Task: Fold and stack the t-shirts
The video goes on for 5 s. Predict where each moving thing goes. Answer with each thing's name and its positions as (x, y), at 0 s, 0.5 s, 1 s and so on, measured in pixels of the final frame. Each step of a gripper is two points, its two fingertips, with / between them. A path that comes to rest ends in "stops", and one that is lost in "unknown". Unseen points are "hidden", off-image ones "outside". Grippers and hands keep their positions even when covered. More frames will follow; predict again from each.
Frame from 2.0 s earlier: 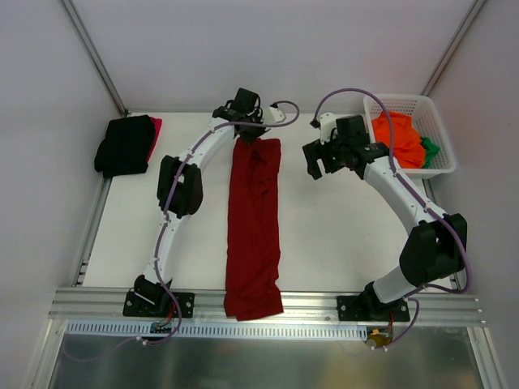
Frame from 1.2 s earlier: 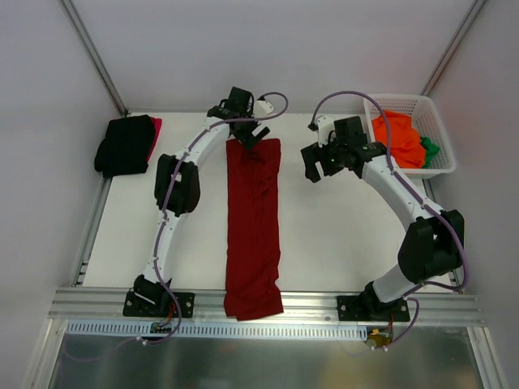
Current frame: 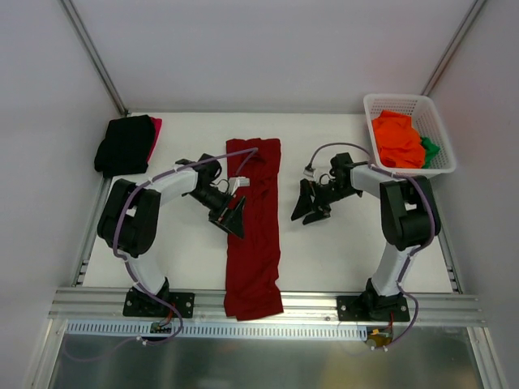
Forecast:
robot's left gripper: (233, 232)/(245, 236) (230, 233)/(240, 247) (224, 234)/(230, 260) (219, 217)/(229, 244) (215, 210)/(227, 235) (222, 222)/(229, 249) (234, 247)/(230, 277) (264, 251)/(253, 284) (256, 289)/(237, 315) (261, 297)/(238, 321) (264, 295)/(244, 317)
robot's right gripper: (291, 219)/(303, 223) (288, 225)/(300, 216) (289, 270)/(288, 242) (298, 257)/(294, 230) (276, 230)/(282, 200) (286, 241)/(295, 220) (297, 223)/(313, 207) (308, 215)/(327, 202) stops

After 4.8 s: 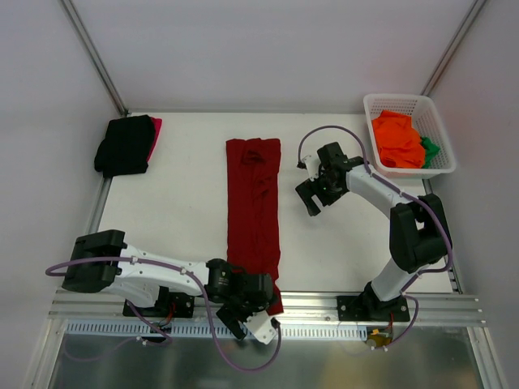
dark red t-shirt: (254, 229) (254, 227) (254, 218) (254, 203) (254, 197) (255, 193) stops
robot's left gripper: (259, 295)/(237, 319) (258, 299)/(253, 304) (255, 284)/(255, 285) (258, 250)/(258, 251) (258, 224)/(258, 225) (266, 209)/(266, 210) (262, 206)/(262, 207) (259, 180)/(263, 207) (238, 132)/(250, 158) (250, 217)/(247, 247) (262, 233)/(253, 260)
robot's right gripper: (310, 214)/(330, 199) (311, 213)/(330, 199) (310, 213)/(329, 199) (310, 213)/(329, 199) (310, 214)/(329, 199) (310, 214)/(329, 199) (310, 214)/(330, 200) (310, 215)/(330, 200) (309, 214)/(329, 199) (294, 226)/(308, 204) (324, 201)/(347, 188)

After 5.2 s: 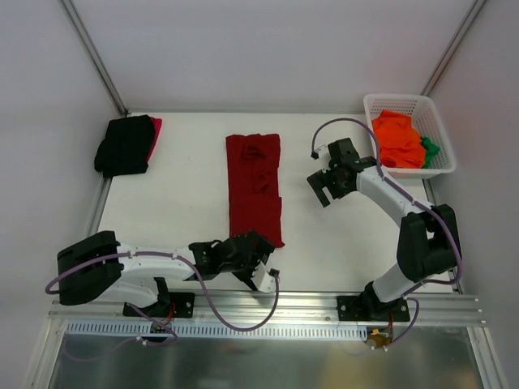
dark red t-shirt: (255, 192) (255, 192) (255, 192) (254, 192) (252, 191) (251, 176) (252, 161) (252, 158) (253, 152) stops
robot's left gripper: (266, 238)/(256, 264) (277, 227)/(271, 252) (260, 228)/(255, 254) (265, 224)/(261, 246) (255, 240)/(255, 241) (255, 206)/(255, 207) (253, 176)/(253, 177) (257, 138)/(257, 140) (257, 125)/(257, 127) stops

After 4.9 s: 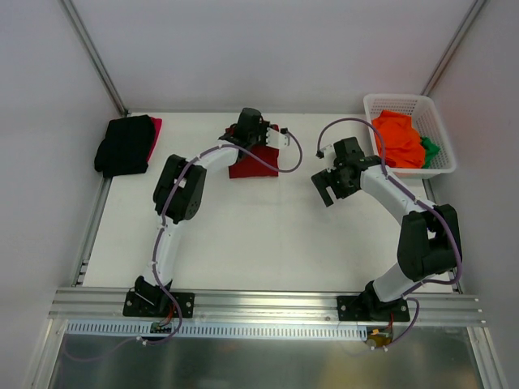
robot's left gripper: (256, 126)/(256, 127) (251, 108)/(252, 131) (247, 75)/(250, 99) (239, 124)/(244, 151) (248, 150)/(250, 177) (252, 126)/(254, 150) (226, 106)/(230, 129) (216, 98)/(221, 121) (236, 89)/(238, 108) (232, 113)/(230, 132) (228, 106)/(231, 127)
robot's right gripper: (326, 203)/(349, 191) (326, 203)/(349, 191) (325, 203)/(347, 192) (319, 202)/(341, 190) stops

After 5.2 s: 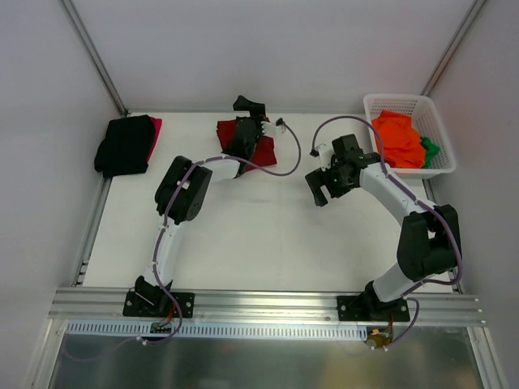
robot's left gripper: (242, 97)/(246, 117) (255, 109)/(256, 130) (255, 121)/(255, 143) (225, 89)/(230, 110) (208, 98)/(209, 117) (212, 93)/(213, 113) (257, 93)/(257, 112) (258, 109)/(258, 128) (202, 73)/(228, 93) (217, 168)/(234, 168) (218, 162)/(234, 160)
robot's right gripper: (316, 203)/(338, 191) (317, 204)/(338, 192) (317, 204)/(338, 192) (317, 204)/(339, 192) (317, 204)/(339, 192) (317, 204)/(338, 192) (318, 203)/(340, 191) (320, 201)/(342, 189) (325, 171)/(347, 165) (309, 160)/(324, 168) (303, 153)/(317, 160)

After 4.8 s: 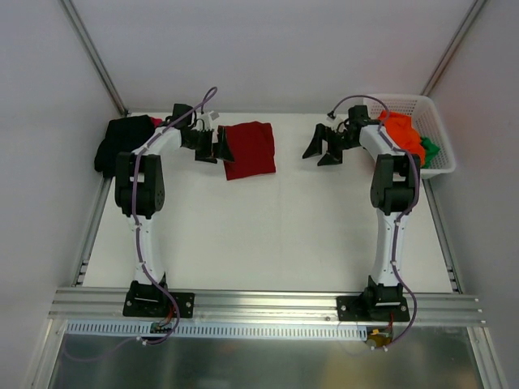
dark red t-shirt: (247, 150) (247, 150) (248, 150) (251, 150) (251, 150) (250, 153) (250, 155) (249, 166) (254, 191) (258, 197) (261, 196)
robot's left gripper: (218, 161)/(234, 160) (210, 162)/(221, 151) (214, 154)/(224, 141) (230, 159)/(242, 146) (235, 160)/(235, 159) (234, 162)/(235, 161) (234, 163)/(235, 163) (232, 169)/(233, 168) (231, 196)/(239, 194) (218, 195)/(233, 193) (235, 204)/(251, 199)
robot's right gripper: (304, 157)/(318, 164) (301, 142)/(313, 152) (301, 148)/(312, 158) (295, 148)/(306, 157) (293, 146)/(304, 155) (269, 151)/(281, 159) (268, 167)/(269, 168) (265, 182)/(265, 182) (275, 213)/(275, 213) (275, 208)/(286, 206) (309, 148)/(322, 147)

